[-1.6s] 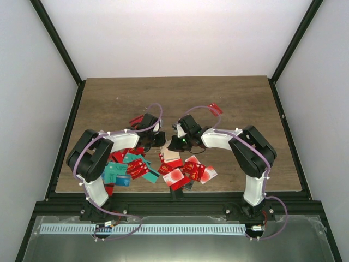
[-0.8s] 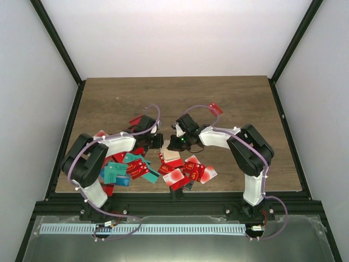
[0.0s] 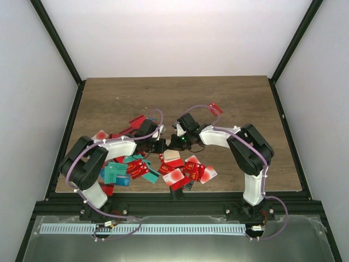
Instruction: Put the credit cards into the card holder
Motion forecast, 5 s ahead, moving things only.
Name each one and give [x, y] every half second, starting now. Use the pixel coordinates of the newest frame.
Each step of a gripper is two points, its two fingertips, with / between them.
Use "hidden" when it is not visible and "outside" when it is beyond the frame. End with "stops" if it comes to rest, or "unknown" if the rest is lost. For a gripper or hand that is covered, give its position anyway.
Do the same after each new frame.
beige card holder: [170, 151] [174, 152] [177, 153] stops
robot's left gripper: [167, 148]/[168, 148] [171, 147]/[171, 147] [175, 148]/[176, 148] [177, 151]/[177, 151] [176, 151]/[177, 151] [177, 152]/[177, 152] [177, 148]/[177, 148] stops
robot's right gripper: [170, 149]/[170, 149] [172, 146]/[173, 146] [178, 145]/[181, 146] [180, 145]/[183, 146] [178, 148]/[180, 149] [178, 150]/[179, 150] stops

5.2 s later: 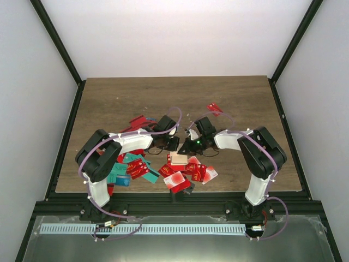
robot's left gripper: [177, 146]/[177, 146] [176, 146]/[177, 146] [176, 146]/[177, 146] [175, 147]/[176, 147] [173, 147]/[174, 147] [175, 154]/[176, 154] [177, 153]/[178, 153] [176, 152]/[176, 152] [175, 148]/[176, 148] [176, 141]/[176, 141] [144, 114]/[165, 115]
robot's right gripper: [179, 152]/[179, 152] [180, 152]/[180, 152] [180, 152]/[180, 152] [179, 151]/[179, 151] [179, 151]/[179, 151] [179, 151]/[179, 151] [179, 150]/[179, 150] [179, 150]/[179, 150] [178, 147]/[181, 148] [177, 140]/[190, 142] [189, 111]/[207, 108]

